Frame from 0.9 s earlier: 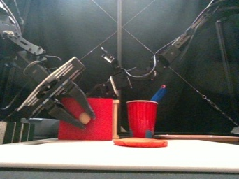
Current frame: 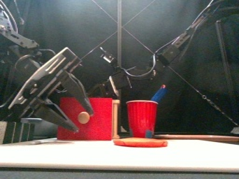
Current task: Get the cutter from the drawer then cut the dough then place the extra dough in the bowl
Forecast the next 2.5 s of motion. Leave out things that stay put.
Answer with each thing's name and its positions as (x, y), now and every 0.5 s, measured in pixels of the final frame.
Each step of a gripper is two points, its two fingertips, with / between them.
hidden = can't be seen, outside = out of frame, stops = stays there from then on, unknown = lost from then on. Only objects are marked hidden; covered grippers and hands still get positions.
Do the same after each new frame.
robot's left gripper: (68, 120)/(88, 99) (73, 52)/(67, 28) (66, 52)/(58, 38) (66, 49)/(58, 36) (65, 51)/(58, 39) (64, 56)/(58, 44)
robot's right gripper: (85, 98)/(85, 98) (83, 88)/(83, 88) (93, 79)/(94, 82) (93, 87)/(96, 91) (92, 99)/(96, 103) (90, 100)/(91, 101)

